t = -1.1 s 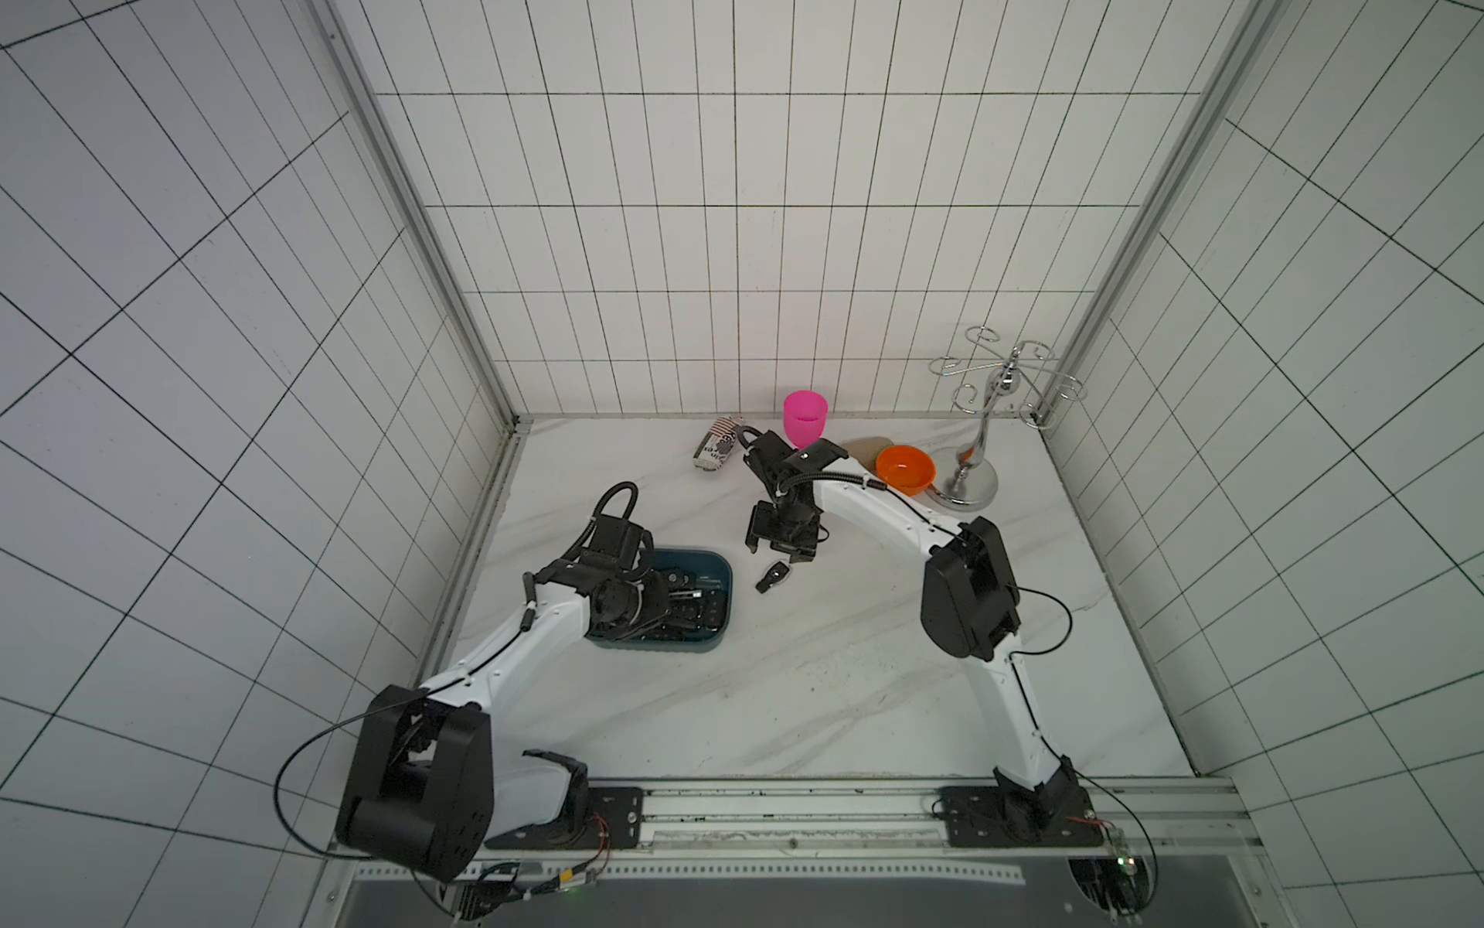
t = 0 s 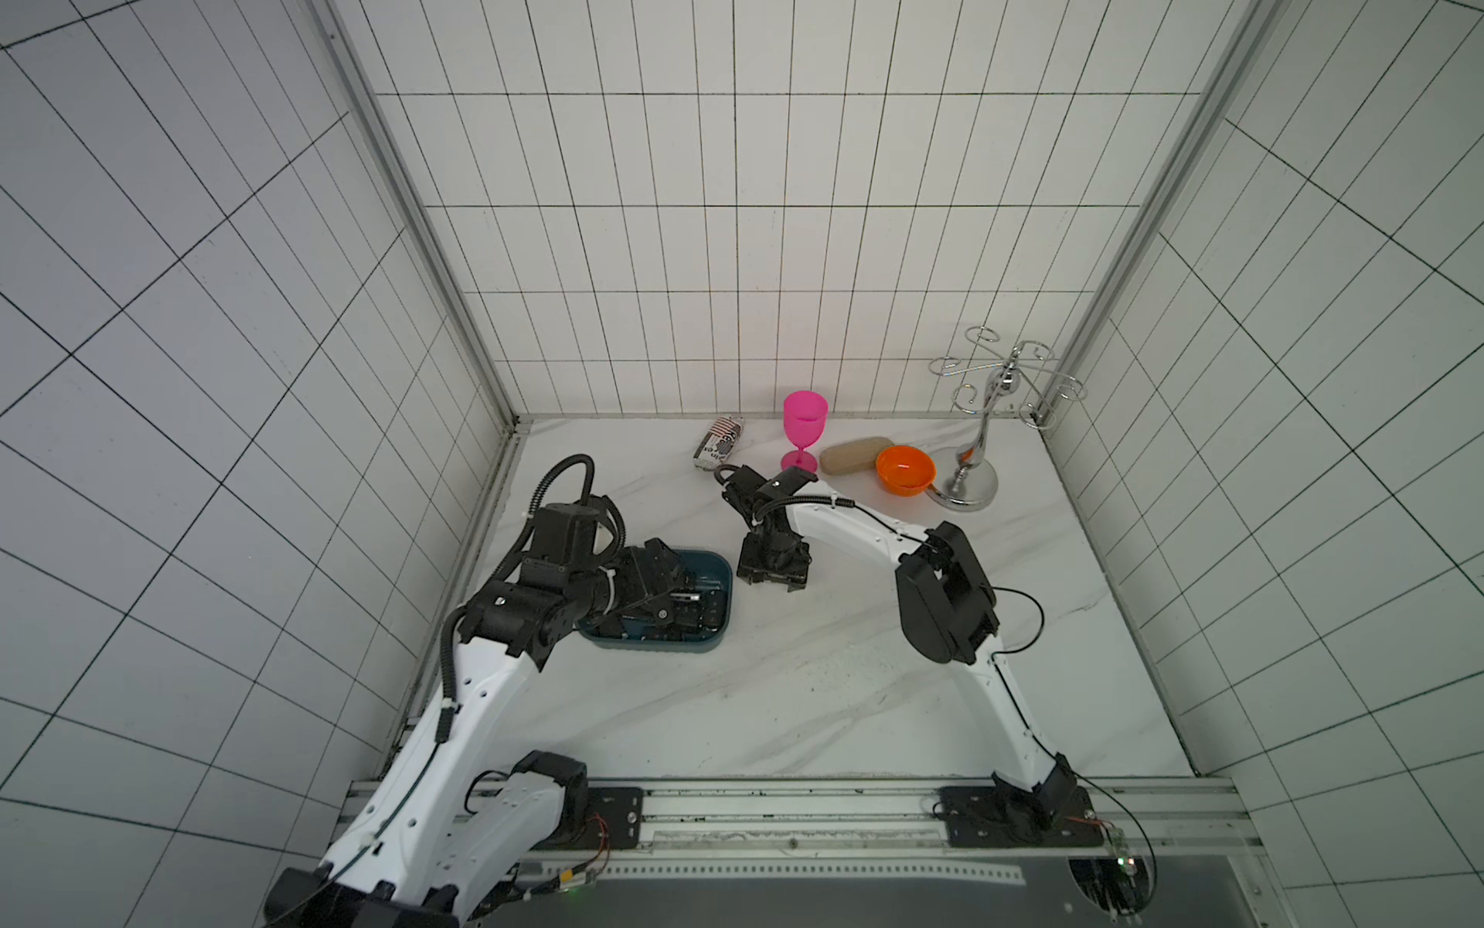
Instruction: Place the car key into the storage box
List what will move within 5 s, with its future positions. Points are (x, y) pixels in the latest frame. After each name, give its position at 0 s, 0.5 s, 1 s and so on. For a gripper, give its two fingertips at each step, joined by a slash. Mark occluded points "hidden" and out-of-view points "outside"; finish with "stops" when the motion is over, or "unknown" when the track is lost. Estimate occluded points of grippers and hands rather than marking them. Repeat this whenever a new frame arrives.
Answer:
robot's left gripper: (633, 586)/(683, 562) (619, 587)/(671, 564) (623, 588)/(674, 565) (628, 590)/(678, 566) (632, 589)/(681, 565) (633, 591)/(681, 568) (633, 594)/(682, 570) (637, 594)/(685, 570) (633, 594)/(681, 570) (569, 584)/(609, 542) (533, 606)/(569, 556)
robot's right gripper: (753, 579)/(790, 587) (745, 583)/(795, 584) (759, 595)/(811, 584) (768, 595)/(813, 570) (763, 598)/(804, 567) (749, 592)/(788, 560) (753, 593)/(790, 563) (758, 591)/(790, 569) (779, 585)/(812, 561) (720, 582)/(753, 551) (686, 612)/(716, 580)

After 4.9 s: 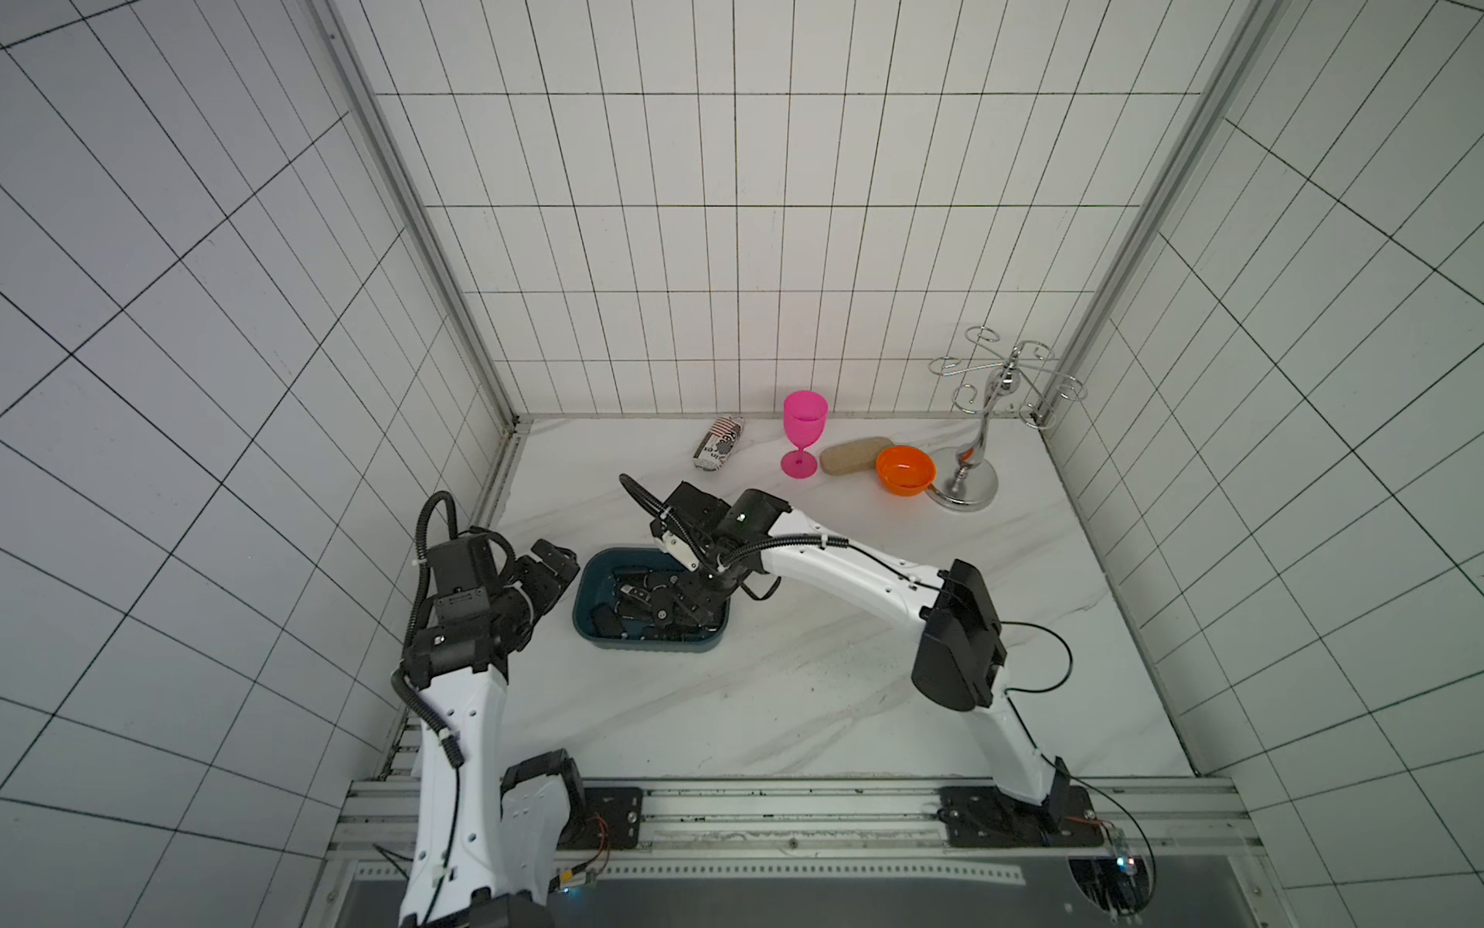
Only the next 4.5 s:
robot's left gripper: (537, 606)/(572, 555) (529, 616)/(565, 564) (521, 624)/(556, 571) (513, 617)/(551, 564) (491, 585)/(530, 535) (546, 550)/(601, 530) (542, 554)/(597, 536) (564, 536)/(617, 528) stops
robot's right gripper: (688, 608)/(719, 575) (682, 622)/(710, 591) (678, 628)/(709, 593) (671, 622)/(707, 578) (677, 498)/(724, 447) (832, 541)/(888, 524) (951, 549)/(1017, 555) (950, 546)/(1008, 551) (959, 532)/(1016, 541) (956, 534)/(1012, 543)

